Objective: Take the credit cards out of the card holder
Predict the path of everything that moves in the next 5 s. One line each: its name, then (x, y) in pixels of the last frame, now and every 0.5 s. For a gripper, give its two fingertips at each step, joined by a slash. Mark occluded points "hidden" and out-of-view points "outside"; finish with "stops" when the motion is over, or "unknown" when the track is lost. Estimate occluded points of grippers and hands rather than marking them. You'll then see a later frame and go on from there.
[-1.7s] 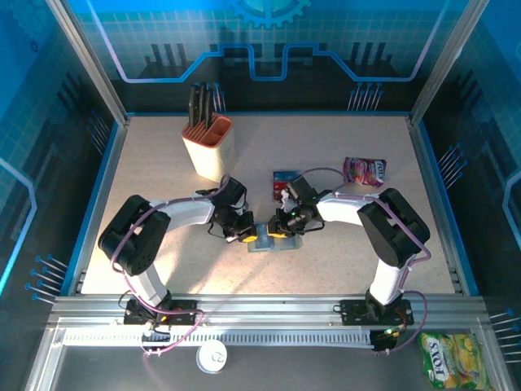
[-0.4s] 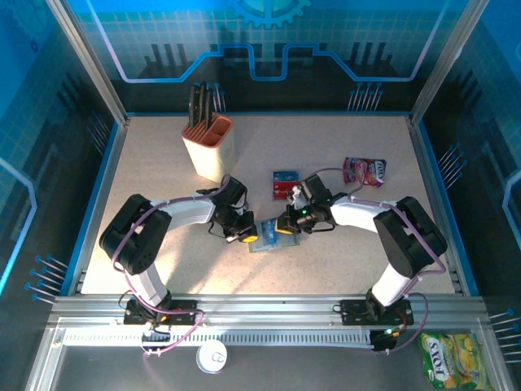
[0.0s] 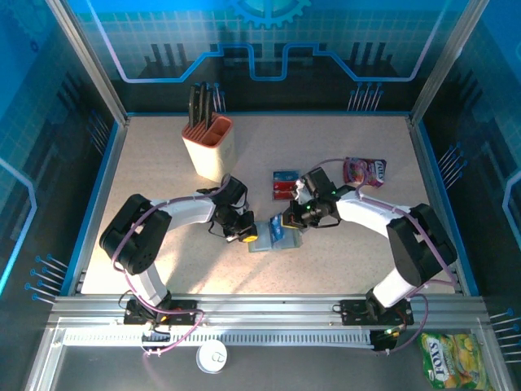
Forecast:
blue credit card: (277, 228) (286, 217) (291, 199) (294, 175) (291, 172) (288, 175) (286, 176) (286, 176) (286, 176) hidden (286, 176)
robot's right gripper: (283, 224)/(284, 224) (289, 213)/(290, 213) (295, 196)/(295, 196) (296, 170)/(296, 170) (292, 170)/(292, 169) (291, 174)/(291, 173) (291, 174)/(292, 169) (287, 179)/(290, 173) (276, 200)/(281, 198) (264, 222)/(269, 222) (261, 230)/(266, 231)

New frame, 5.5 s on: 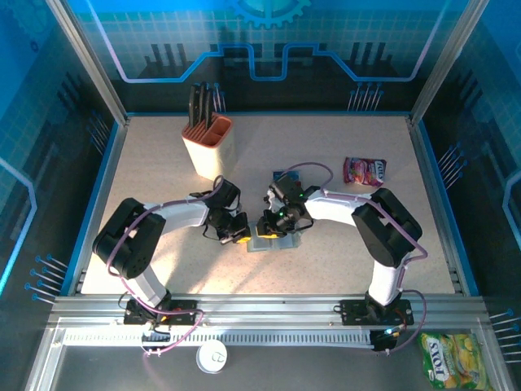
robot's left gripper: (248, 239)/(248, 239) (248, 239)/(248, 238) (248, 238)/(248, 238) (247, 238)/(248, 238) (247, 231)/(250, 230) (253, 235)/(259, 231) (255, 235)/(261, 231) (258, 235)/(262, 233) (271, 227)/(275, 224) (280, 231)/(287, 227) (280, 230)/(288, 226)
robot's right gripper: (259, 235)/(265, 236) (259, 237)/(265, 238) (262, 238)/(268, 238) (265, 238)/(271, 238) (266, 237)/(271, 238) (267, 236)/(271, 238) (267, 236)/(271, 237) (268, 235)/(271, 237) (280, 223)/(284, 225) (289, 220)/(293, 222) (290, 219)/(294, 220)

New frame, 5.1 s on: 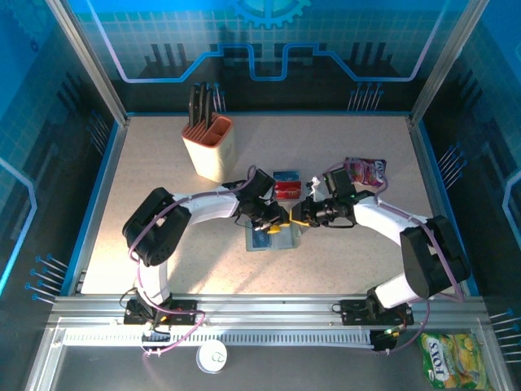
robot's left gripper: (280, 229)/(287, 225) (261, 228)/(267, 225) (254, 232)/(255, 231) (251, 235)/(251, 235) stops
robot's right gripper: (290, 218)/(294, 220) (276, 225)/(280, 227) (266, 230)/(270, 231) (262, 229)/(266, 231) (264, 232)/(269, 233) (263, 232)/(268, 234) (261, 233)/(266, 234) (265, 233)/(270, 234) (264, 231)/(270, 231) (265, 233)/(271, 233) (267, 234)/(273, 234)

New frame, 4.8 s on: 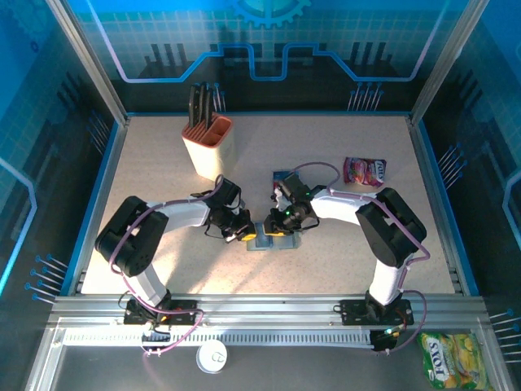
blue credit card: (263, 235) (263, 235) (263, 234) (264, 234) (265, 234) (269, 233) (273, 233) (276, 232) (277, 231) (278, 230) (282, 220)
robot's right gripper: (267, 233)/(272, 234) (267, 234)/(274, 235) (267, 234)/(275, 235) (267, 233)/(273, 235) (268, 231)/(272, 233) (271, 233)/(273, 233) (277, 231)/(278, 232) (284, 230)/(285, 230) (282, 229)/(283, 229) (282, 229)/(283, 229) (285, 219)/(285, 219)

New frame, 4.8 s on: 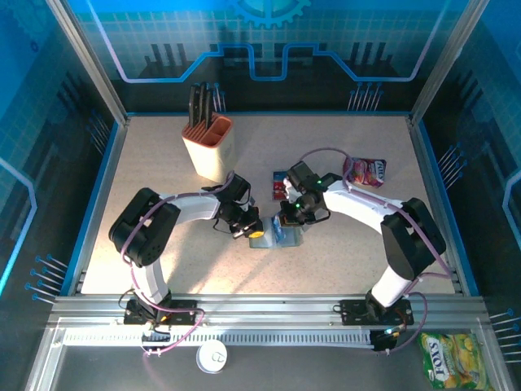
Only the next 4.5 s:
blue credit card: (278, 229) (287, 208) (295, 187) (294, 174) (289, 173) (287, 176) stops
robot's left gripper: (261, 234)/(262, 234) (256, 233)/(256, 233) (254, 231)/(255, 231) (249, 229)/(249, 229) (245, 225)/(246, 224) (219, 214)/(235, 205) (182, 200)/(210, 192) (164, 198)/(192, 198) (167, 184)/(194, 182) (170, 180)/(197, 180)
robot's right gripper: (283, 225)/(284, 225) (291, 203)/(291, 203) (299, 184)/(299, 184) (294, 166)/(294, 166) (293, 171)/(293, 168) (299, 176)/(307, 161) (318, 189)/(343, 176) (333, 187)/(360, 181) stops

